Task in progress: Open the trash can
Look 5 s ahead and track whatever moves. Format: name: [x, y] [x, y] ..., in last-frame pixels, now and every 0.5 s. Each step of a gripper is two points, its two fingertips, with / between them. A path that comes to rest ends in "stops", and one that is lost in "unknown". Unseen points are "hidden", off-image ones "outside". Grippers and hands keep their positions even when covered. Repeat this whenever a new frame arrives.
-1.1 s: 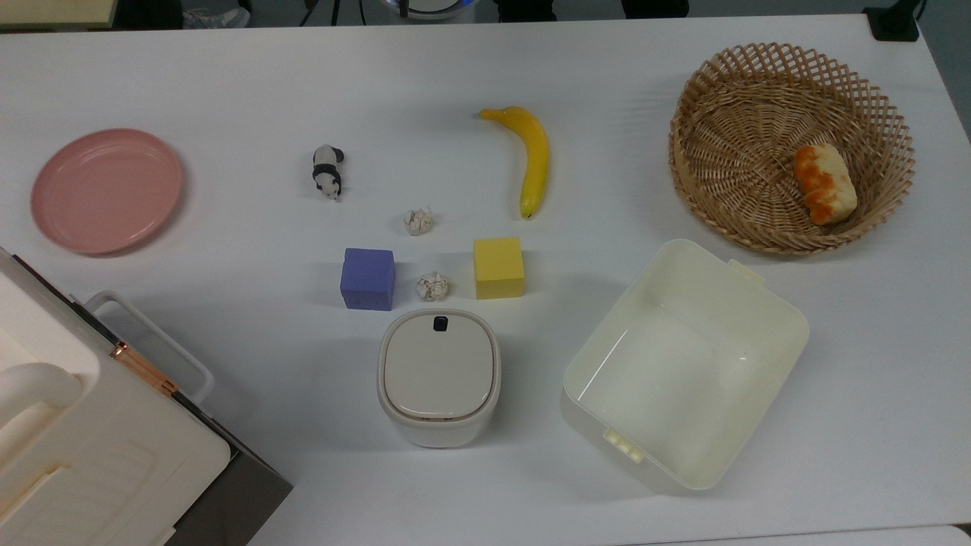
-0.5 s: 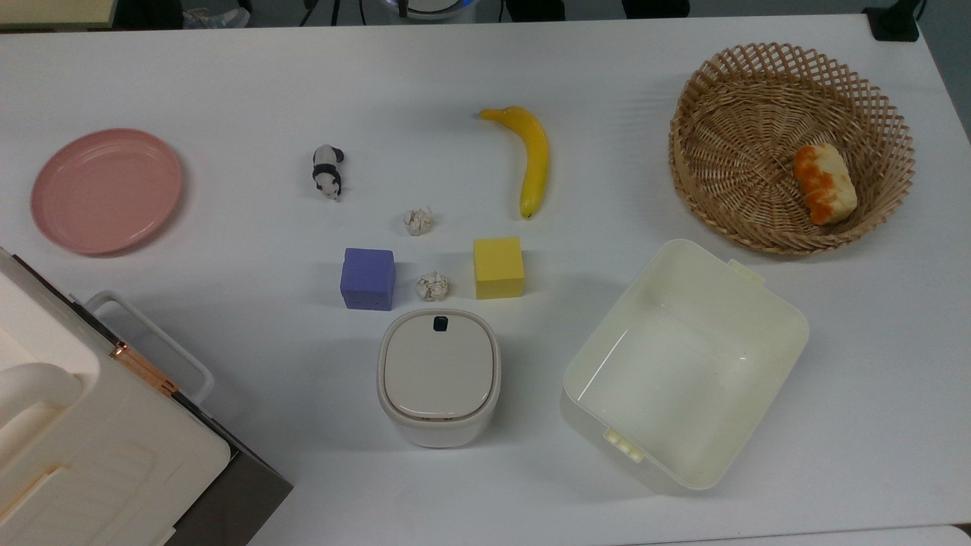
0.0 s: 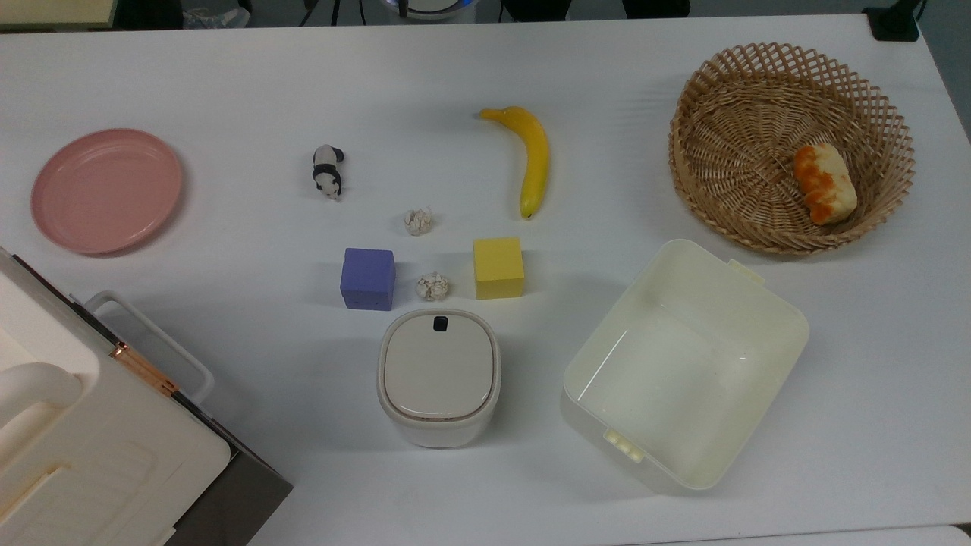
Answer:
black robot gripper: [308, 8]/[404, 15] [308, 8]/[404, 16] [308, 11]/[404, 19] [308, 18]/[404, 25] [311, 37]/[402, 43] [328, 48]/[391, 52] [349, 71]/[372, 72] [356, 97]/[365, 97] [360, 188]/[368, 188] [392, 273]/[400, 273] [421, 315]/[428, 315]

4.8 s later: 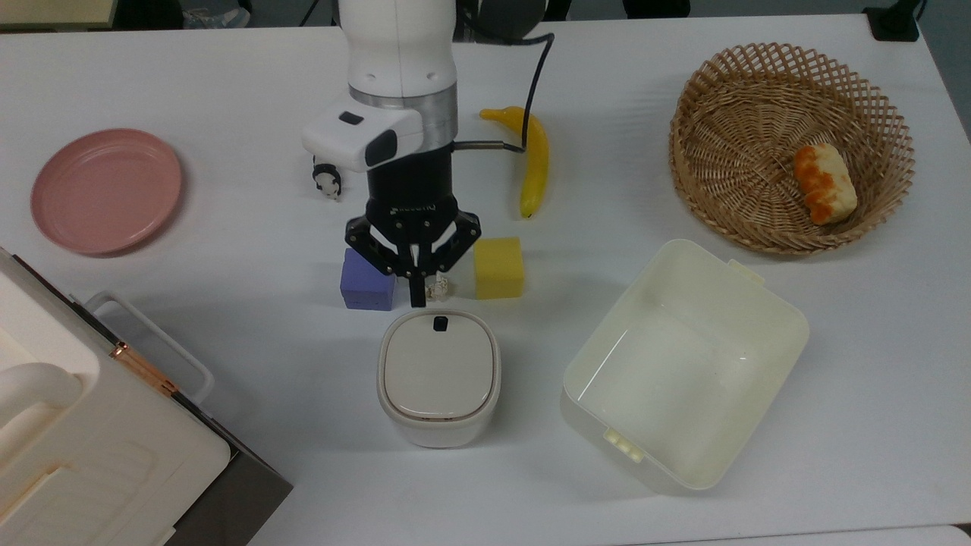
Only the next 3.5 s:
black robot gripper: [414, 305]/[422, 305] [430, 328]/[438, 328] [436, 340]/[444, 340] [440, 343]/[448, 343] [438, 311]/[445, 311] [428, 229]/[436, 229] [415, 128]/[426, 128] [404, 83]/[425, 83]

